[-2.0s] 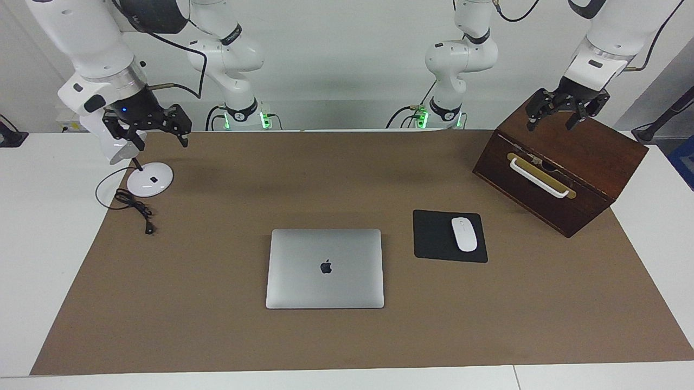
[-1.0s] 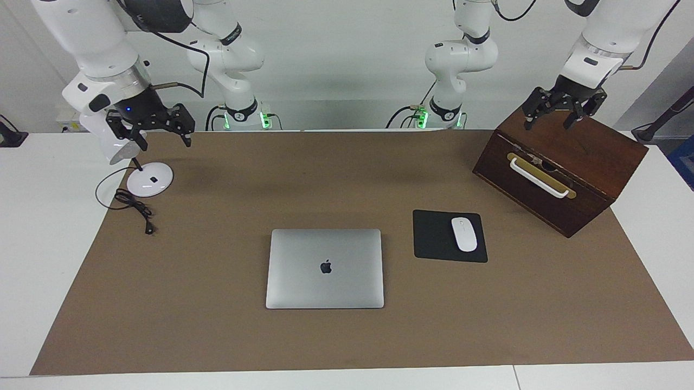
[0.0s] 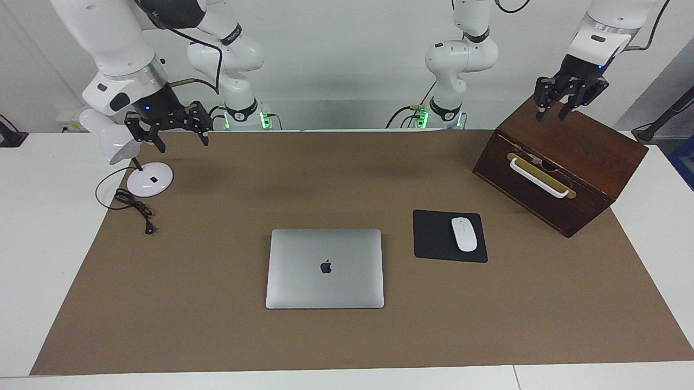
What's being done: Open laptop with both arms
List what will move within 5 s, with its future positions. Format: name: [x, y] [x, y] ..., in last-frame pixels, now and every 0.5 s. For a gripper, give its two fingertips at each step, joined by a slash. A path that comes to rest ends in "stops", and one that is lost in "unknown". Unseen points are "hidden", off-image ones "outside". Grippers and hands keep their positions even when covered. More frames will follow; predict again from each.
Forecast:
robot's left gripper: [548, 120]/[555, 120] [546, 143]/[546, 143] [485, 163]/[486, 163] [440, 157]/[441, 158] [403, 168]/[403, 169] [383, 192]/[383, 192] [372, 203]/[373, 203] [367, 216]/[367, 217] [368, 225]/[369, 225] [368, 227]/[368, 227] [367, 230]/[367, 230]
robot's right gripper: [170, 150]/[210, 143] [194, 158]/[232, 147] [234, 169]/[266, 158] [249, 190]/[276, 178] [271, 212]/[291, 197] [279, 223]/[297, 207] [285, 231]/[301, 216] stops

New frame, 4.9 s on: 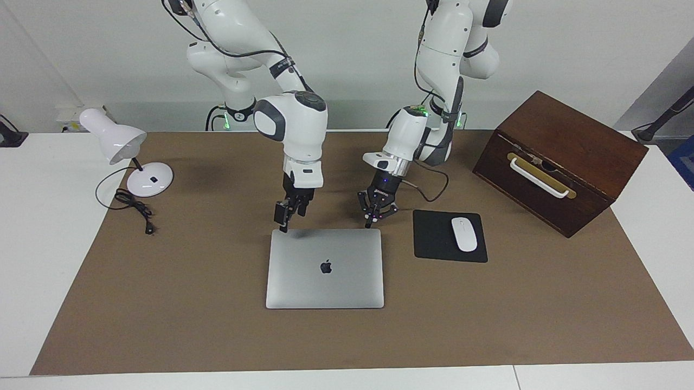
robot's left gripper: [367, 229]/[367, 229] [368, 234]/[369, 234] [370, 237]/[371, 237] stops
robot's right gripper: [285, 231]/[301, 217] [285, 231]/[301, 217] [285, 231]/[301, 217] [285, 231]/[301, 217] [286, 232]/[302, 218] [300, 234]/[315, 217] [302, 241]/[316, 224] [303, 242]/[316, 225] [304, 246]/[317, 229] [304, 248]/[318, 232] [303, 251]/[316, 235]

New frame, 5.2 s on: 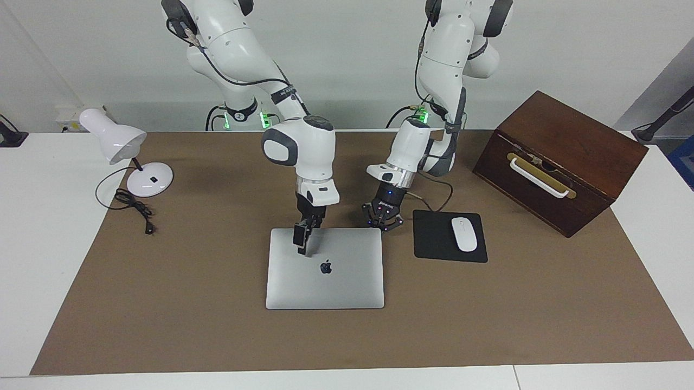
robot's right gripper: [303, 254]/[316, 237] [303, 257]/[316, 240] [302, 260]/[316, 243] [298, 262]/[313, 244] [294, 262]/[310, 244] [293, 262]/[310, 243] [292, 262]/[309, 243] [288, 262]/[306, 243] [287, 262]/[305, 242] [283, 263]/[302, 243] [279, 264]/[299, 244]

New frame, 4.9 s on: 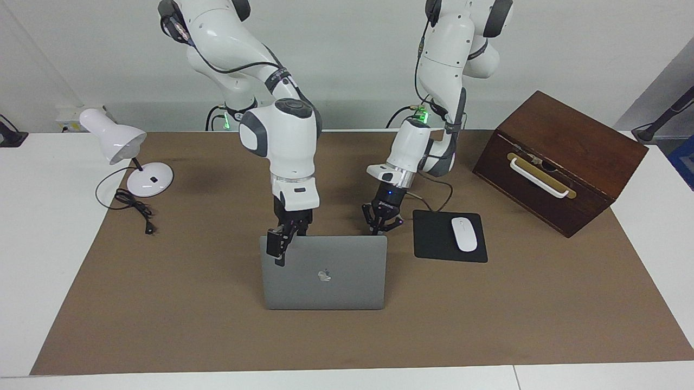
robot's right gripper: [281, 264]/[300, 243] [277, 265]/[298, 244] [273, 268]/[294, 246] [272, 274]/[295, 252] [272, 280]/[295, 257] [270, 284]/[294, 261] [266, 289]/[292, 265] [264, 290]/[291, 266] [260, 294]/[288, 270] [258, 298]/[287, 274] [255, 291]/[284, 266]

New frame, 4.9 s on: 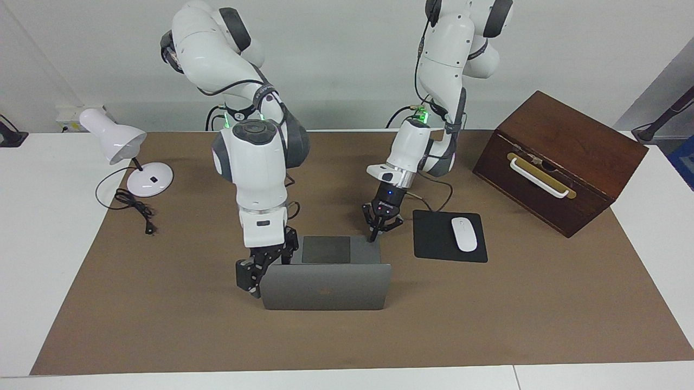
robot's left gripper: [372, 242]/[373, 242] [372, 242]/[373, 242] [373, 244]/[374, 245] [373, 252]/[374, 252] [385, 249]/[386, 249] [420, 212]/[420, 212] [483, 164]/[496, 166] [526, 136]/[562, 137] [537, 129]/[573, 130] [537, 129]/[572, 130] [532, 137]/[567, 137]
robot's right gripper: [256, 292]/[284, 268] [255, 281]/[284, 257] [243, 254]/[274, 230] [225, 226]/[260, 205] [222, 188]/[261, 175] [194, 165]/[232, 156] [195, 157]/[233, 151] [193, 153]/[231, 147] [191, 152]/[229, 147] [151, 149]/[188, 148] [165, 145]/[200, 141]

